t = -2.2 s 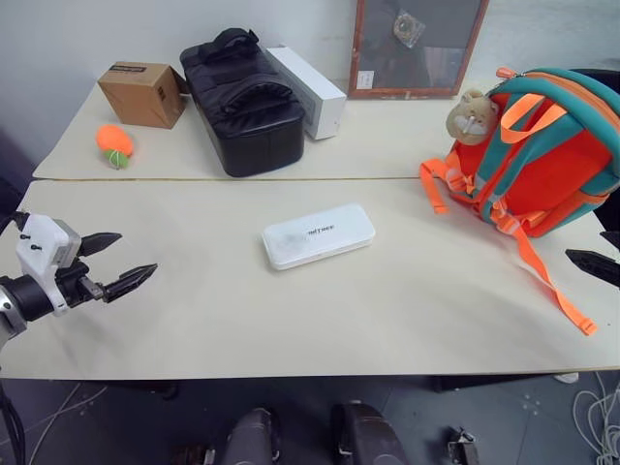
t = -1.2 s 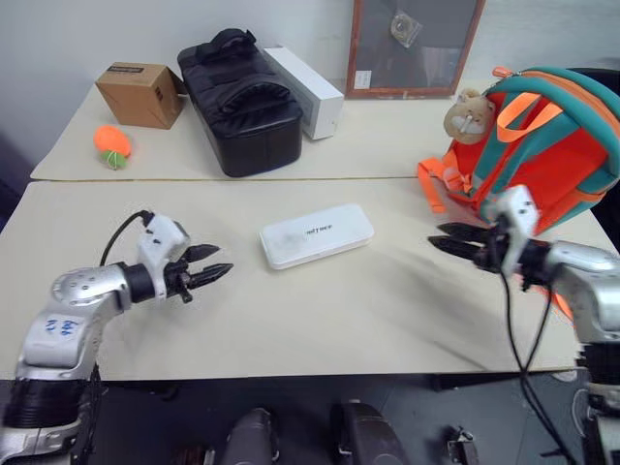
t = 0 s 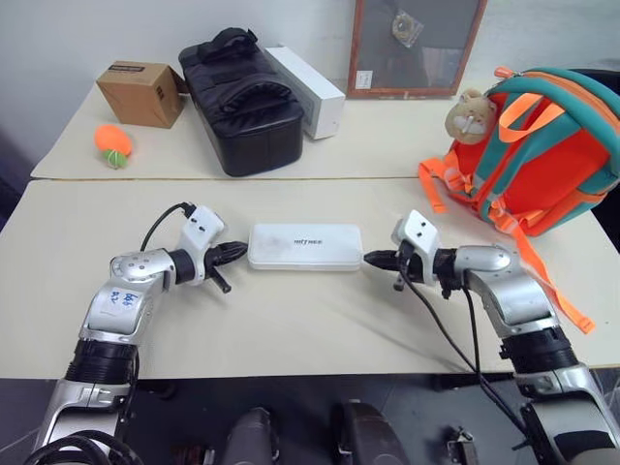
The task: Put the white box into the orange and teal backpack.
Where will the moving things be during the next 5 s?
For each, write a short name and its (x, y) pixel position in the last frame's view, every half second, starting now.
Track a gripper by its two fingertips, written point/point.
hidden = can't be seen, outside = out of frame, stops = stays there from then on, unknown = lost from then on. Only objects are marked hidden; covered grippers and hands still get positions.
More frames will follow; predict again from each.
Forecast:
flat white box with logo: (305, 247) (305, 247) (310, 243) (313, 239) (310, 227) (306, 198) (306, 167) (268, 179) (250, 134) (269, 119) (315, 168)
orange and teal backpack: (536, 153) (536, 153) (536, 153) (536, 153) (536, 153) (535, 152) (534, 148) (529, 141) (478, 174) (439, 201) (438, 205)
beige plush keychain: (472, 118) (472, 118) (472, 118) (472, 118) (472, 118) (470, 117) (465, 113) (461, 107) (401, 164) (359, 207) (358, 214)
left gripper: (248, 249)/(247, 244) (236, 245)/(230, 246) (270, 236)/(261, 244) (299, 233)/(289, 243) (293, 224)/(284, 234) (287, 205)/(279, 216) (288, 180)/(281, 191) (256, 193)/(250, 202) (240, 154)/(233, 165) (255, 143)/(247, 152) (297, 191)/(290, 190)
right gripper: (363, 258)/(366, 255) (368, 253)/(371, 250) (370, 252)/(372, 249) (368, 255)/(371, 252) (386, 258)/(389, 255) (425, 230)/(429, 228) (453, 164)/(460, 163) (444, 145)/(453, 148) (434, 197)/(442, 195) (424, 241)/(431, 236) (416, 248)/(424, 243)

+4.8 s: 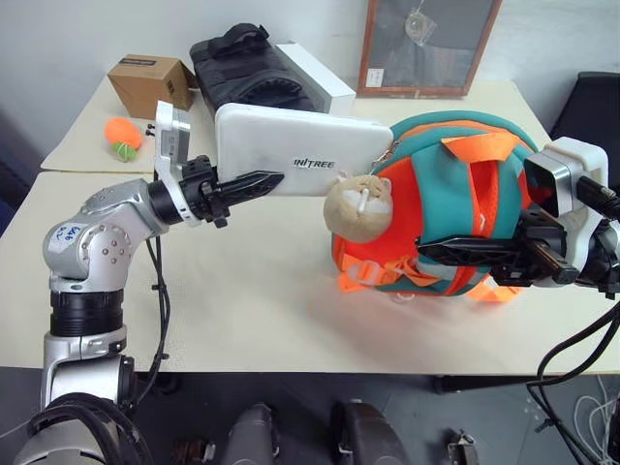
flat white box with logo: (304, 152) (331, 191) (389, 188) hidden hidden hidden hidden hidden hidden hidden hidden
orange and teal backpack: (437, 203) (441, 206) (439, 208) (436, 204) (440, 204) (444, 208) (443, 216) (437, 211) stops
beige plush keychain: (357, 207) (358, 225) (351, 220) (336, 192) (330, 155) (338, 168) (357, 171) (331, 186) (320, 187) (303, 187) (287, 188)
left gripper: (285, 175)/(277, 179) (316, 214)/(309, 206) (387, 215)/(382, 203) (327, 228)/(318, 190) (296, 177)/(290, 158) (337, 190)/(334, 184) (376, 200)/(373, 194) (287, 181)/(284, 171) (273, 192)/(270, 177) (273, 191)/(271, 179) (274, 189)/(271, 182)
right gripper: (417, 249)/(424, 243) (415, 247)/(422, 242) (387, 244)/(395, 239) (383, 240)/(390, 236) (398, 247)/(406, 243) (423, 251)/(430, 247) (399, 269)/(407, 264) (391, 260)/(399, 256) (395, 259)/(403, 255) (400, 259)/(408, 255) (405, 259)/(413, 255)

